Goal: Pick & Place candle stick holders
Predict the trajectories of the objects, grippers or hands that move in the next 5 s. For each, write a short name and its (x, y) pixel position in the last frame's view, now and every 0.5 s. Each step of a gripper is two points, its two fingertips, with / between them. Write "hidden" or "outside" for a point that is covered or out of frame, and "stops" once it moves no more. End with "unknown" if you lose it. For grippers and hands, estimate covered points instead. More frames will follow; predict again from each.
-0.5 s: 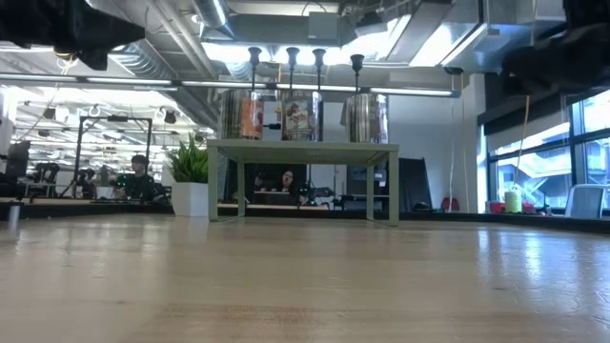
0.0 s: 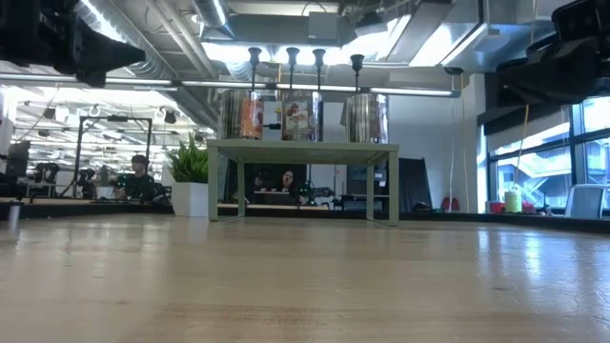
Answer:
robot's left gripper: (145, 57)/(145, 57) (147, 67)/(147, 67) stops

